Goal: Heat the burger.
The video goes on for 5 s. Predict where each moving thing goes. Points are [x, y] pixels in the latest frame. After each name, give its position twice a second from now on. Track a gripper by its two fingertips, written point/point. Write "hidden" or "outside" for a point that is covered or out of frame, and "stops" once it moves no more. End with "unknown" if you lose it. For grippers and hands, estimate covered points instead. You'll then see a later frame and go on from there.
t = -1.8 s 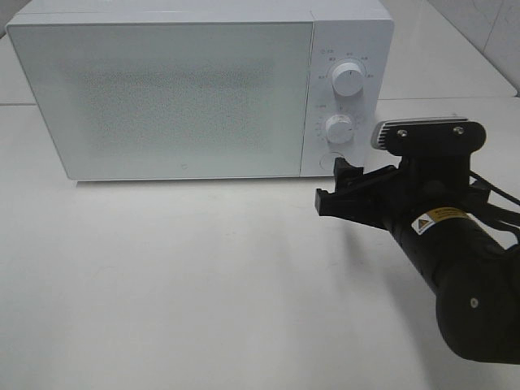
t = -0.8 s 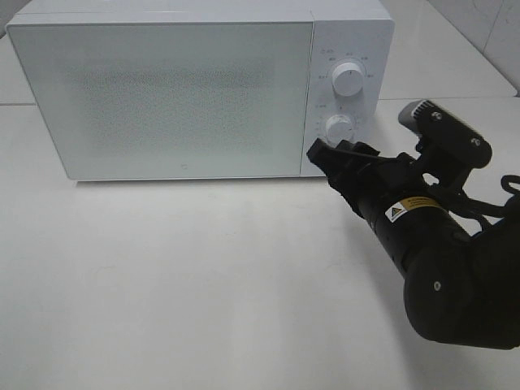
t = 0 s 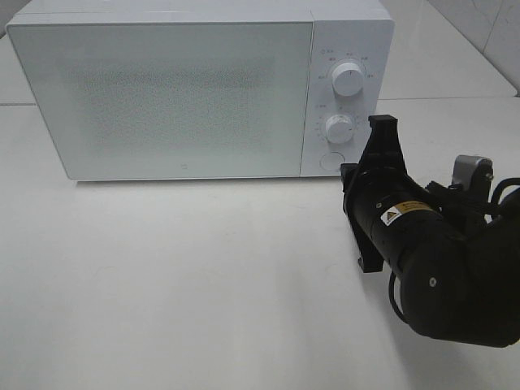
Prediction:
white microwave door: [171, 100] [171, 100] [171, 100] [171, 100] [171, 100] [165, 118] [145, 153] [123, 172] [119, 175] stops
right gripper: [345, 166]/[345, 173] [337, 164]/[337, 171] [330, 161]/[330, 167] [329, 157]/[329, 163] [328, 156]/[328, 163] [327, 156]/[327, 163] [326, 156]/[326, 163] [327, 155]/[327, 161] [331, 150]/[331, 156] [339, 160]/[339, 166] [344, 170]/[345, 175]

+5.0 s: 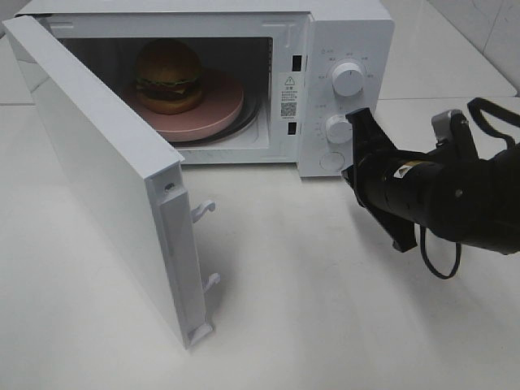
right gripper: [344, 170]/[345, 175] [327, 184]/[331, 188] [329, 195]/[334, 198] [358, 193]/[365, 196] [363, 186]/[415, 180] [361, 200]/[423, 181] [335, 191]/[384, 168] [285, 165]/[325, 145] [252, 158]/[284, 136] [231, 160]/[255, 137] [218, 156]/[235, 130]

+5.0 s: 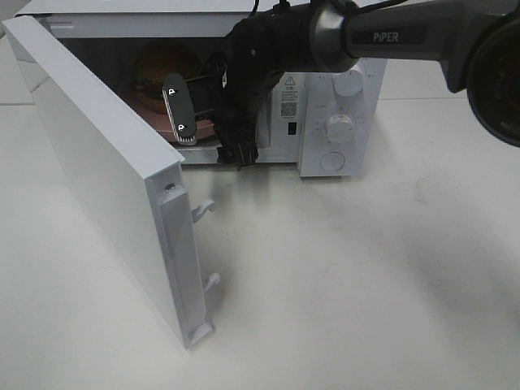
pink plate: [181, 105] [181, 105] [185, 104] [189, 103] [191, 103] [186, 107] [182, 111] [188, 114] [208, 129] [238, 150] [272, 159]
burger: [169, 76] [169, 76] [176, 75] [182, 74] [186, 74] [178, 77] [171, 80] [178, 82] [192, 96] [216, 111] [252, 111]
right gripper: [218, 156]/[235, 130] [208, 143]/[223, 118] [206, 138]/[217, 120] [205, 134]/[210, 121] [204, 131]/[206, 123] [207, 134]/[209, 127] [210, 137]/[212, 130] [224, 140]/[225, 133] [247, 156]/[247, 149] [281, 185]/[278, 177] [323, 211]/[316, 197]

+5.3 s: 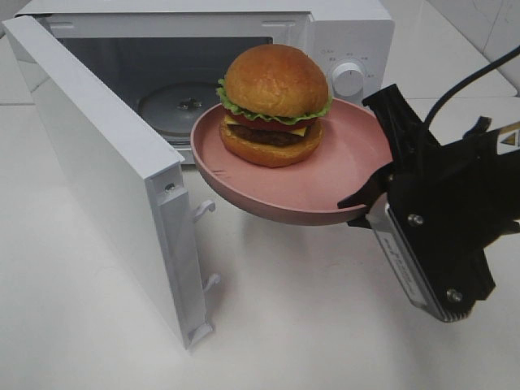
pink plate: [292, 160] [353, 159] [434, 151] [505, 143] [518, 145] hidden hidden hidden hidden hidden hidden
burger: [274, 106] [329, 96] [410, 88] [491, 84] [518, 87] hidden hidden hidden hidden hidden hidden
right gripper: [348, 223]/[338, 205] [402, 231]/[394, 211] [468, 229]/[463, 207] [509, 219]/[509, 195] outside outside outside [518, 274]/[518, 258] [512, 286]/[513, 270] [505, 297]/[509, 280] [500, 298]/[516, 275]

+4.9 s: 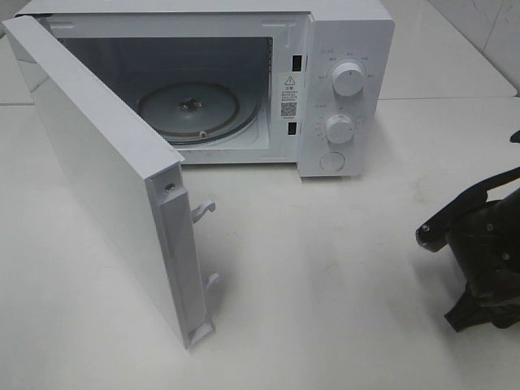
right gripper: [502, 301]/[515, 278] [487, 280]/[518, 256] [471, 284]/[517, 263] [509, 314]/[518, 290] outside outside outside outside outside outside outside

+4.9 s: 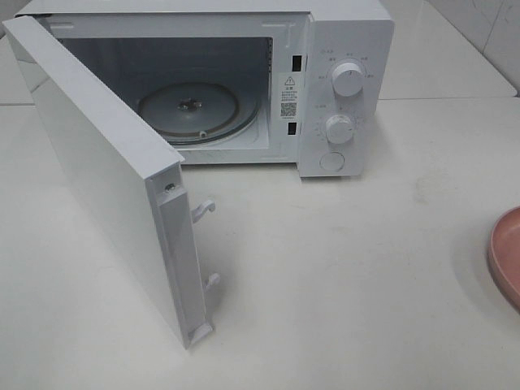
white microwave door: [119, 175] [119, 175] [119, 175] [119, 175] [119, 175] [121, 174] [150, 148] [166, 122] [170, 106] [171, 101] [171, 100]
left gripper: outside outside outside outside [3, 130]/[8, 138] [53, 133]/[57, 141] [103, 124]/[107, 130] [158, 104]/[163, 109] [205, 88]/[210, 92] [236, 85]/[243, 89] [247, 82]/[253, 86]

